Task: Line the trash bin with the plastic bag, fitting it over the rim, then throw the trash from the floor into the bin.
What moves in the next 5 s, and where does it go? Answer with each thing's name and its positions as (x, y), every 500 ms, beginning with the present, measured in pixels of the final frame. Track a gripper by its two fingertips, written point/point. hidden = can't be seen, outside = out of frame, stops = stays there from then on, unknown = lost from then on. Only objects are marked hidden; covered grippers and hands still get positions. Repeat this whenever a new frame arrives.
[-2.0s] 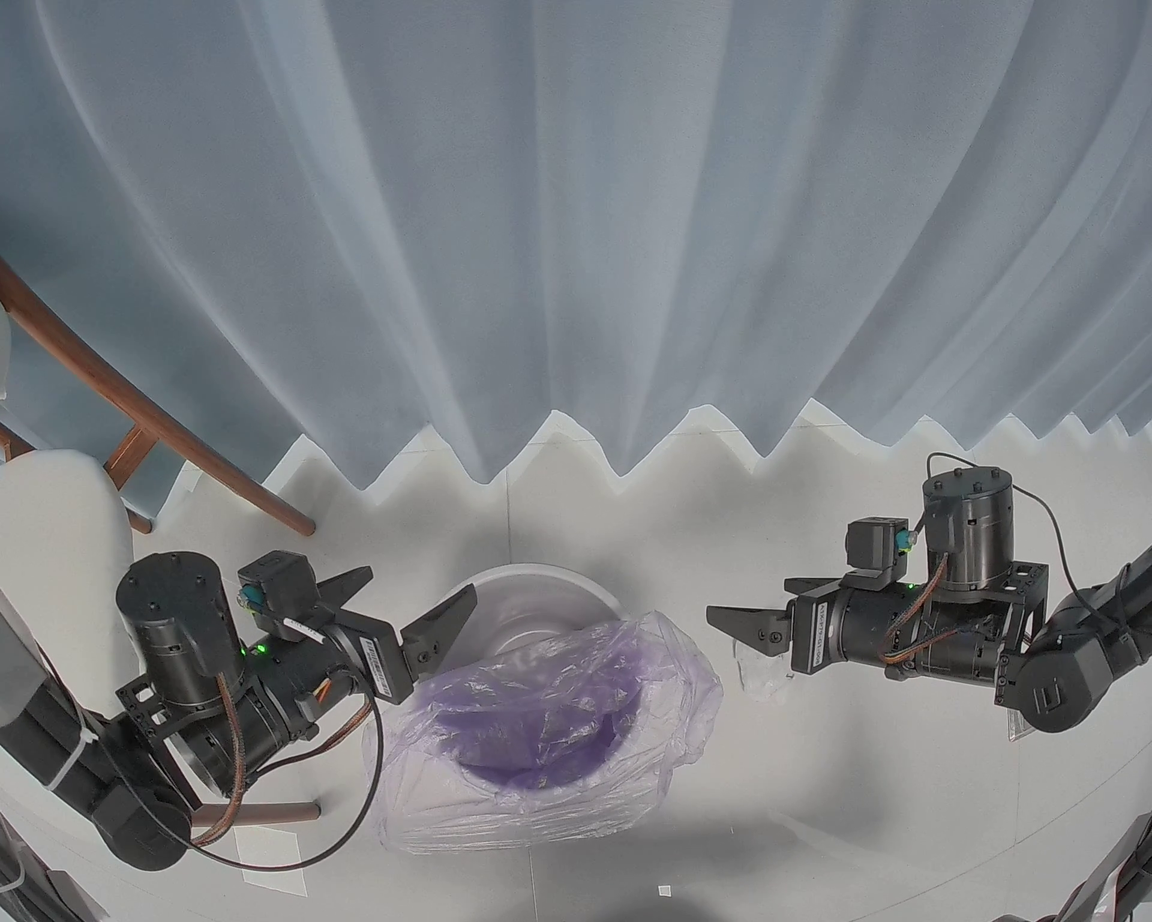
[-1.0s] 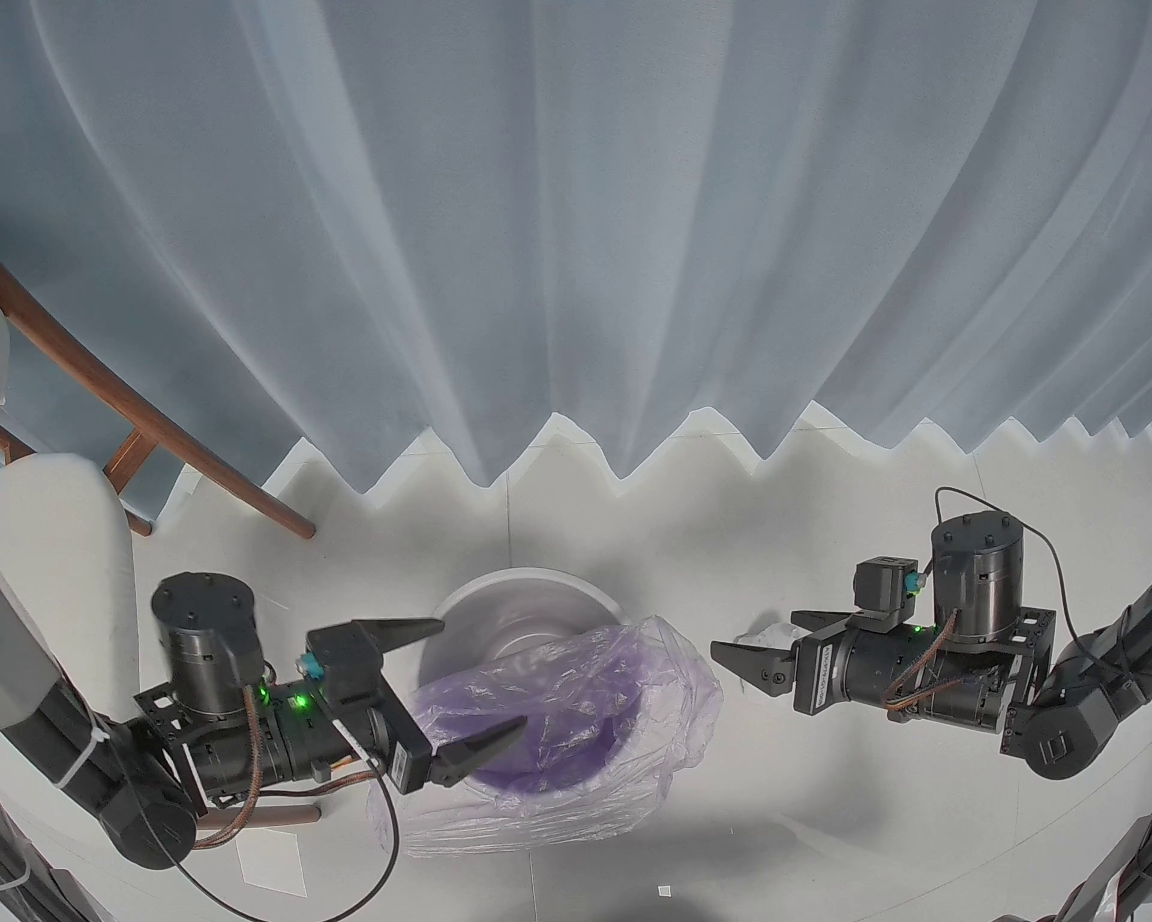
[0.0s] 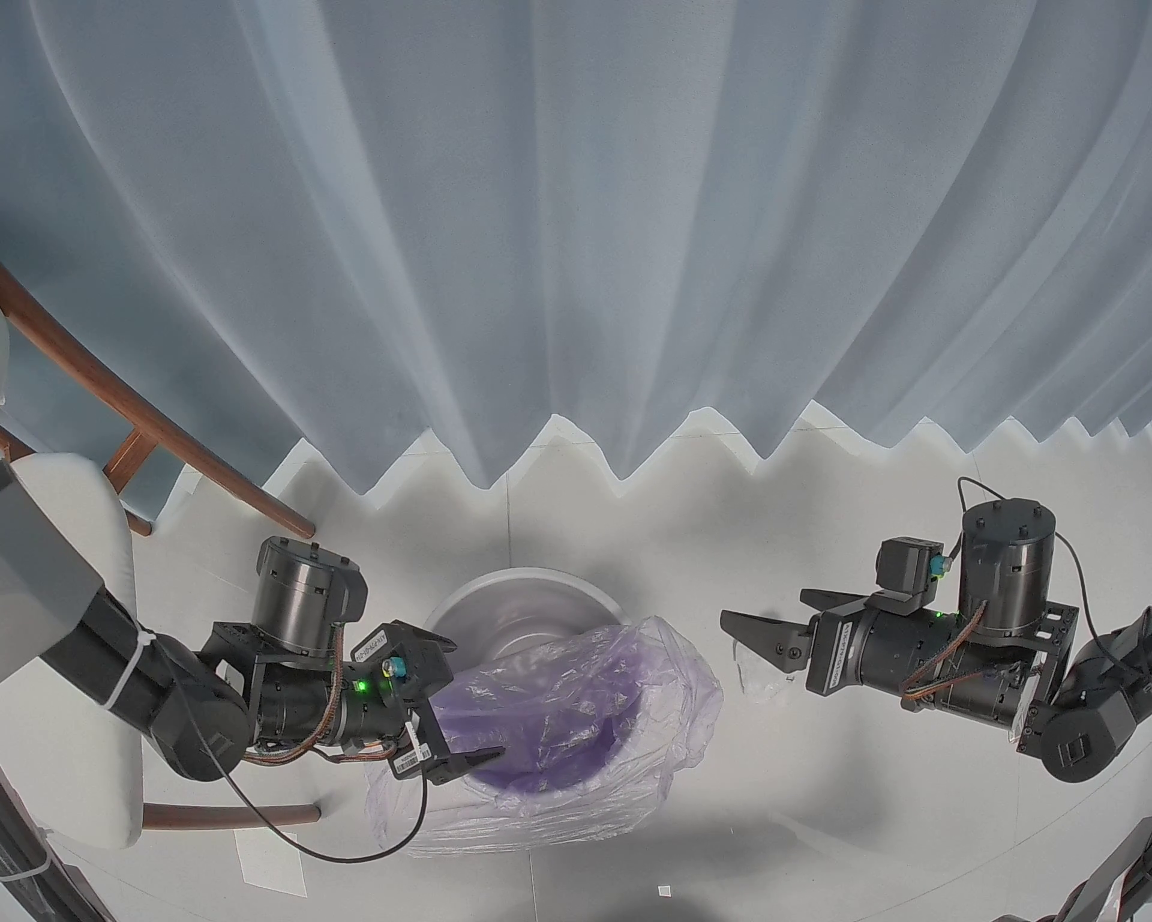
purple plastic bag: (544, 736) (537, 720) (530, 704) (524, 688) (523, 689) (522, 689) (526, 687) (536, 679) stops
robot's left gripper: (454, 650)/(497, 748) (446, 649)/(478, 716) (476, 617)/(480, 620) (450, 541)/(454, 542) (444, 547)/(448, 548) (447, 542)/(451, 543) (449, 539)/(453, 540) (441, 537)/(444, 537) (440, 539)/(444, 539) (421, 541)/(466, 534) (395, 567)/(472, 557)
robot's right gripper: (728, 623)/(806, 603) (731, 617)/(808, 604) (730, 621)/(807, 609) (724, 622)/(802, 610) (666, 623)/(740, 589) (589, 671)/(668, 622) (647, 628)/(652, 626) (695, 582)/(699, 581) (686, 579)/(690, 578) (667, 583)/(710, 573) (694, 564)/(758, 571)

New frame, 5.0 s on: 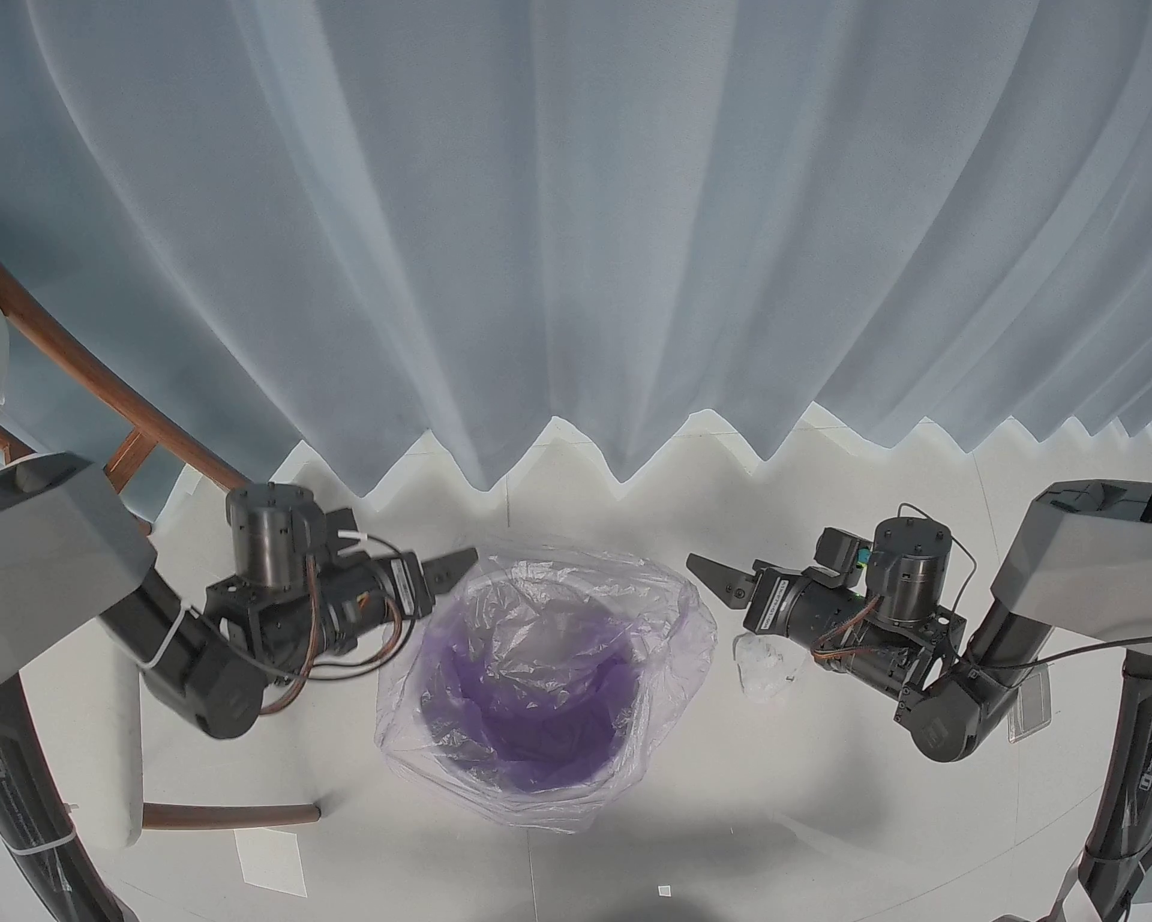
robot's left gripper: (395, 567)/(472, 557) (341, 647)/(421, 668) (284, 673)/(357, 685) (293, 705)/(367, 719) (294, 693)/(368, 708) (291, 695)/(367, 713) (301, 705)/(379, 729) (304, 706)/(381, 730) (306, 707)/(384, 732) (301, 741)/(378, 766) (306, 749)/(382, 775)
robot's right gripper: (694, 564)/(758, 571) (718, 557)/(782, 567) (722, 565)/(787, 574) (666, 655)/(747, 647) (640, 628)/(708, 609) (745, 666)/(749, 664) (731, 642)/(749, 636) (656, 636)/(742, 612) (653, 684)/(721, 661) (738, 689)/(742, 688) (724, 703)/(728, 701)

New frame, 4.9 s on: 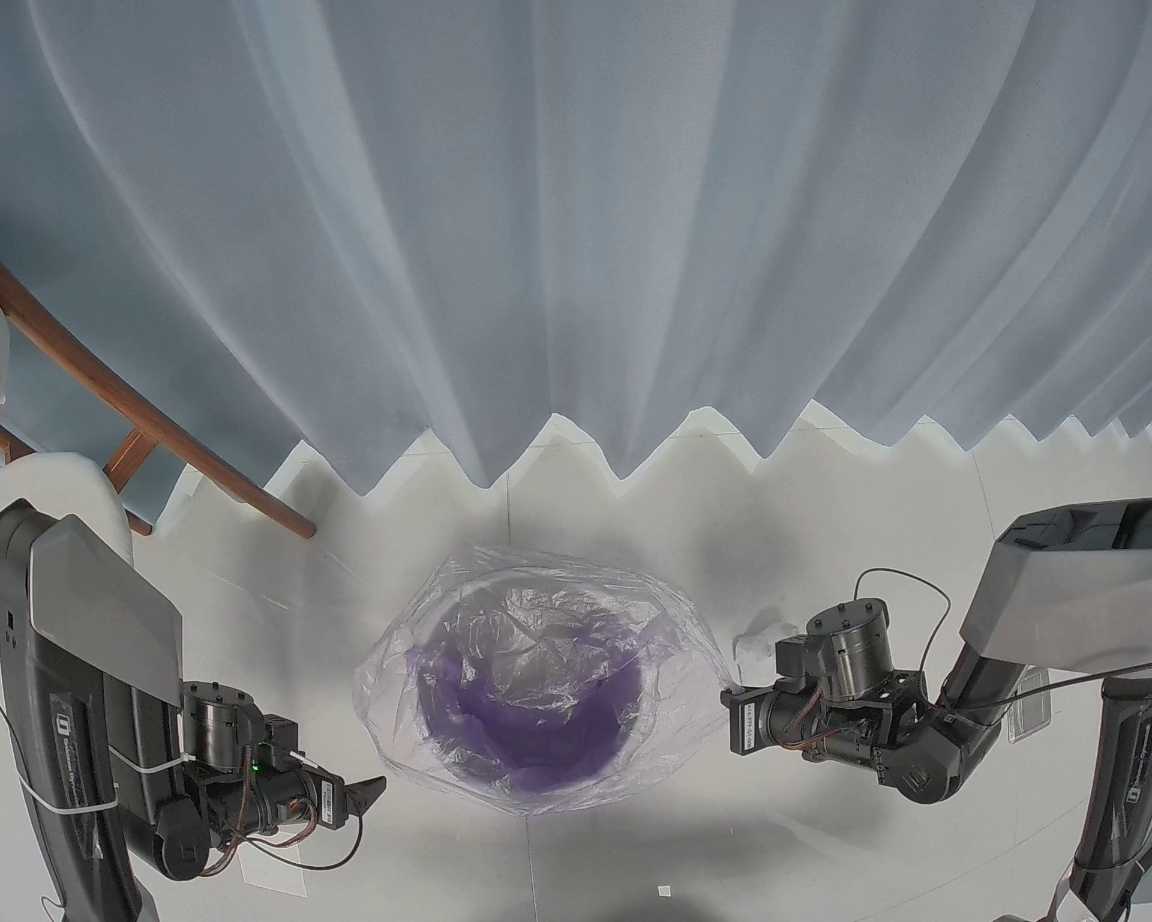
purple plastic bag: (538, 681) (535, 681) (531, 677) (536, 679) (537, 683) (538, 687) (538, 689) (537, 686) (537, 683) (536, 660) (534, 608)
crumpled white tissue: (767, 661) (767, 661) (767, 661) (767, 661) (767, 661) (767, 661) (767, 661) (767, 661) (767, 661) (766, 645) (765, 606)
robot's left gripper: (305, 757)/(381, 782) (330, 704)/(402, 733) (318, 722)/(400, 744) (329, 756)/(410, 782) (337, 789)/(416, 820) (332, 771)/(408, 792) (352, 744)/(356, 745) (340, 705)/(344, 706) (294, 688)/(355, 689) (268, 655)/(353, 644) (235, 643)/(312, 629)
robot's right gripper: (727, 699)/(732, 698) (710, 709)/(715, 708) (695, 705)/(699, 703) (694, 711)/(698, 710) (701, 705)/(706, 703) (703, 699)/(708, 698) (707, 692)/(712, 692) (702, 700)/(779, 687) (731, 665)/(806, 658) (844, 643)/(912, 646) (839, 593)/(910, 593)

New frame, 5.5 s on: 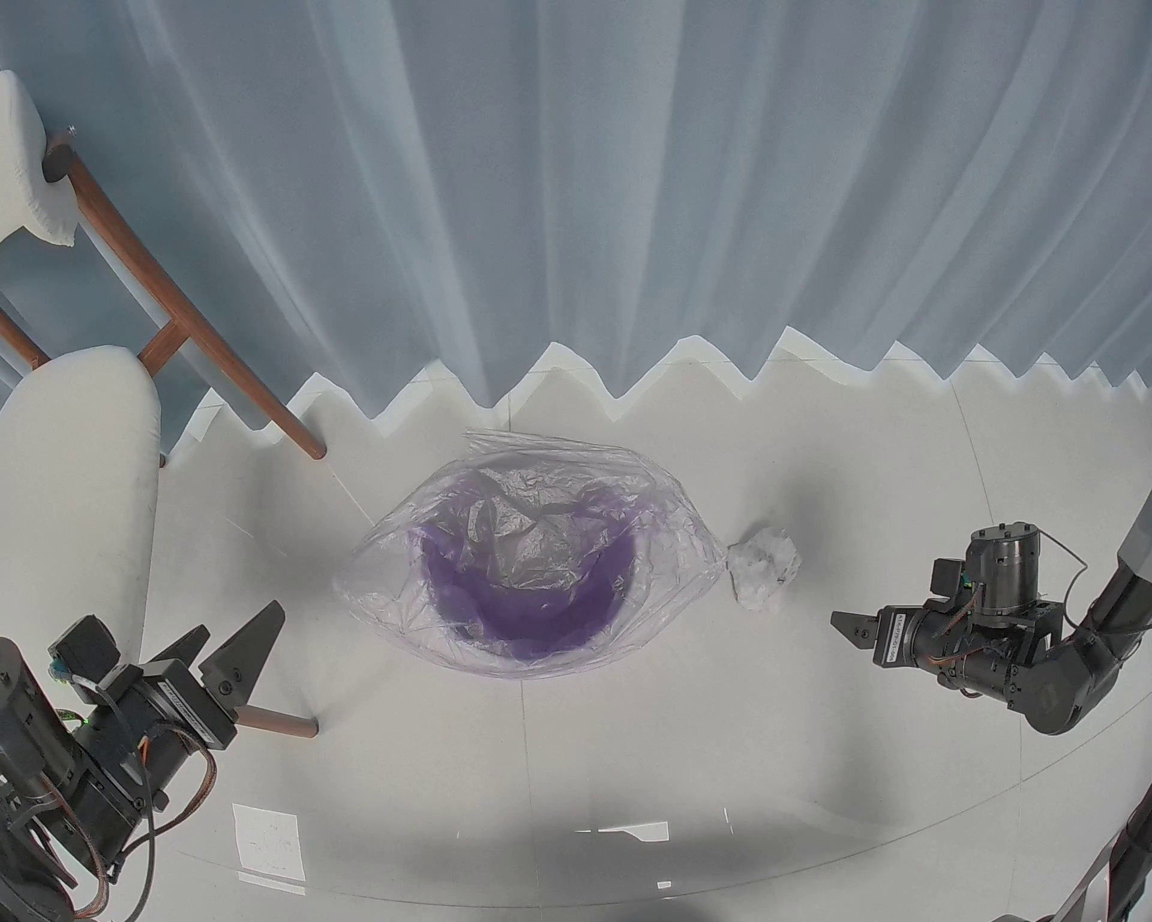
purple plastic bag: (533, 556) (532, 575) (531, 594) stops
crumpled white tissue: (763, 567) (764, 582) (765, 596) (777, 577) (789, 547) (797, 357) (632, 452) (560, 561) (550, 618) (528, 619) (511, 576)
robot's left gripper: (205, 631)/(276, 612) (189, 626)/(255, 605) (191, 639)/(259, 625) (174, 635)/(239, 618) (168, 638)/(233, 621) (163, 636)/(227, 618) (152, 637)/(213, 616) (142, 637)/(205, 616) stops
robot's right gripper: (836, 621)/(906, 620) (801, 569)/(868, 570) (781, 561)/(843, 559) (770, 582)/(821, 579) (810, 531)/(815, 531) (823, 337)/(830, 338) (648, 428)/(657, 427) (585, 539)/(593, 537) (573, 599)/(581, 597) (547, 608)/(554, 605) (533, 564)/(541, 561)

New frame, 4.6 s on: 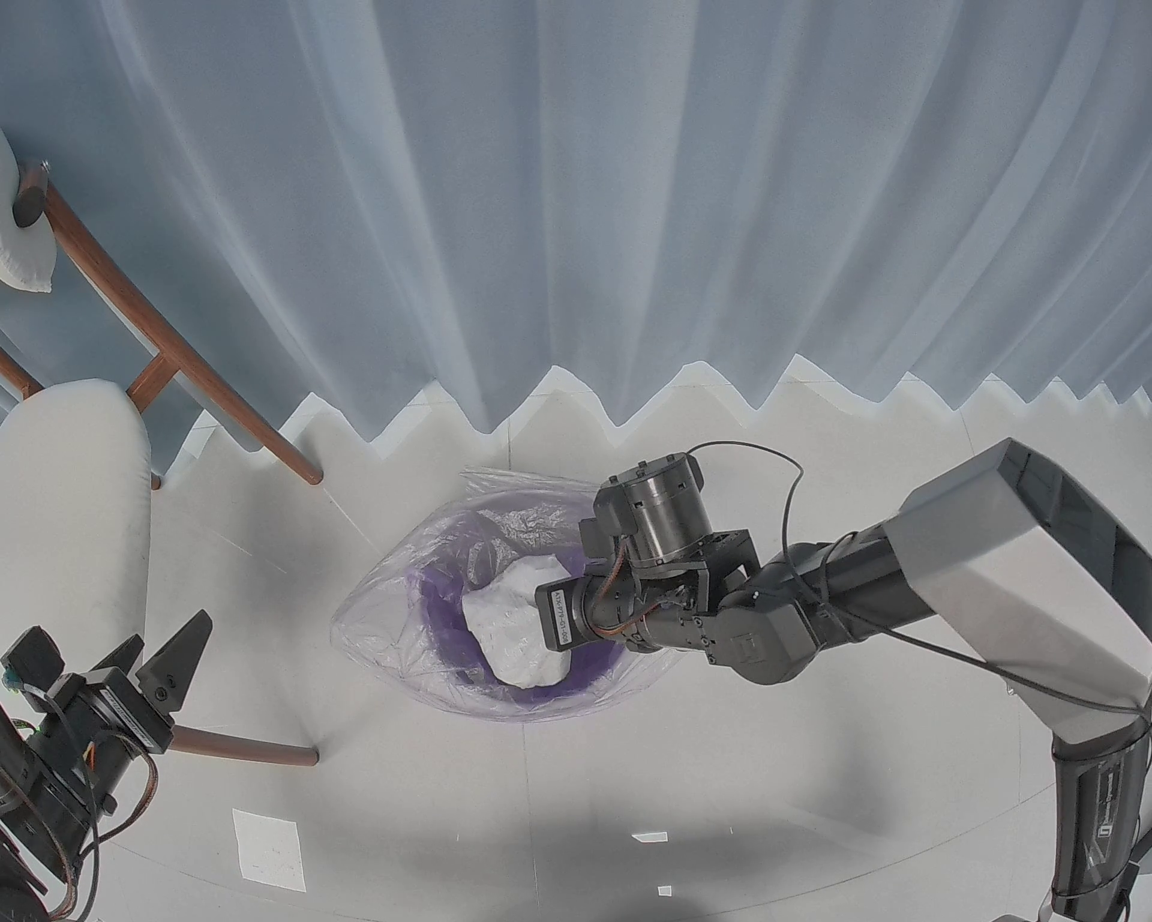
crumpled white tissue: (524, 619) (509, 565) (508, 547) (537, 642) (529, 633) (520, 572) (521, 570) (530, 608) (534, 629) (536, 639) (536, 643)
robot's left gripper: (140, 639)/(204, 620) (138, 638)/(202, 619) (134, 638)/(199, 618) (133, 637)/(198, 618) (132, 637)/(197, 617) (132, 637)/(197, 618) (127, 638)/(191, 618) (125, 638)/(190, 617) (126, 638)/(190, 618) (125, 638)/(190, 618) (103, 624)/(167, 604)
robot's right gripper: (543, 600)/(551, 598) (530, 553)/(537, 550) (527, 509)/(534, 506) (562, 631)/(570, 629) (552, 627)/(559, 625) (541, 548)/(548, 544) (546, 563)/(552, 558) (548, 595)/(554, 589) (556, 618)/(562, 613) (521, 637)/(593, 575) (568, 526)/(656, 471)

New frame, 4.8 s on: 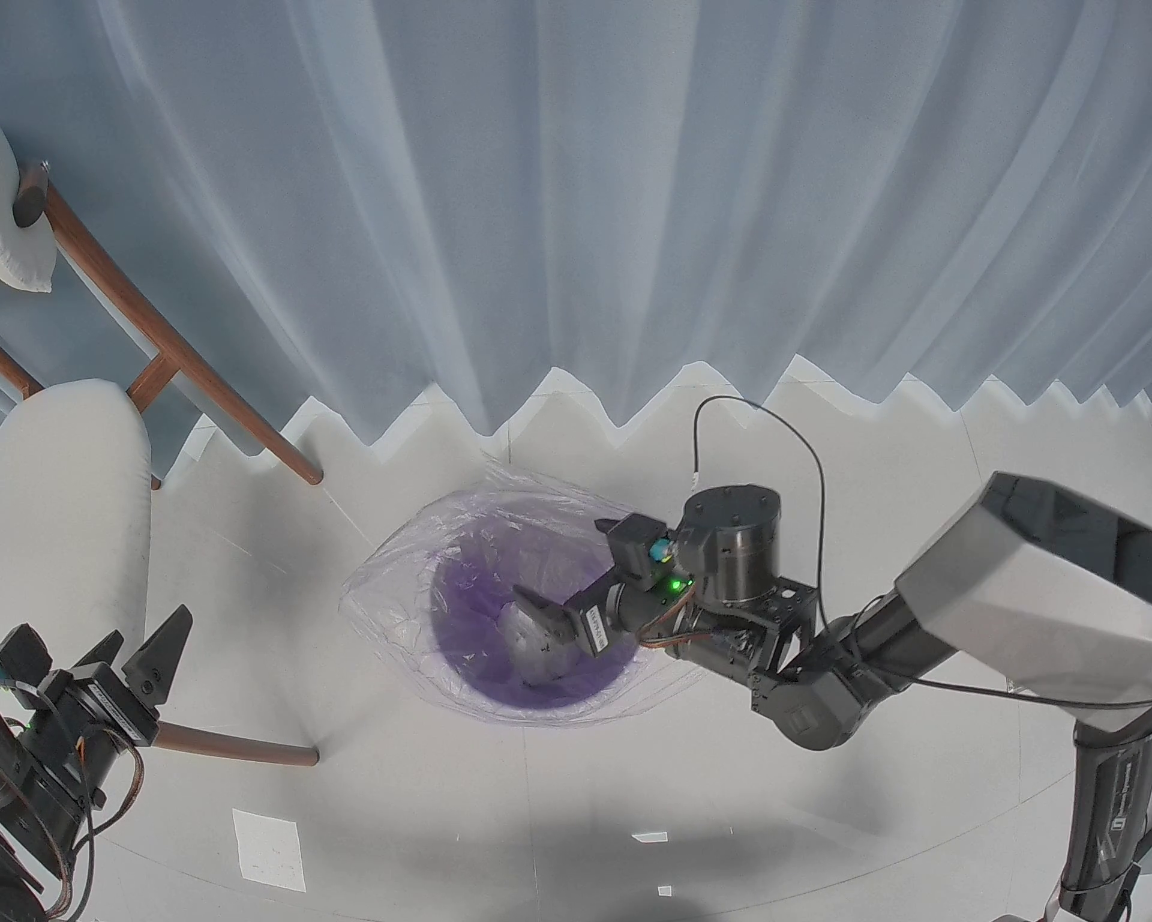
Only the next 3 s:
robot's left gripper: (120, 635)/(185, 615) (58, 617)/(124, 605) (38, 686)/(109, 701) (53, 756)/(138, 802) (19, 763)/(92, 783) (49, 771)/(131, 814) (59, 777)/(144, 825)
robot's right gripper: (523, 591)/(602, 530) (734, 419)/(825, 380) (1028, 518)/(1090, 477) (1103, 728)/outside (1086, 770)/(1148, 727) stops

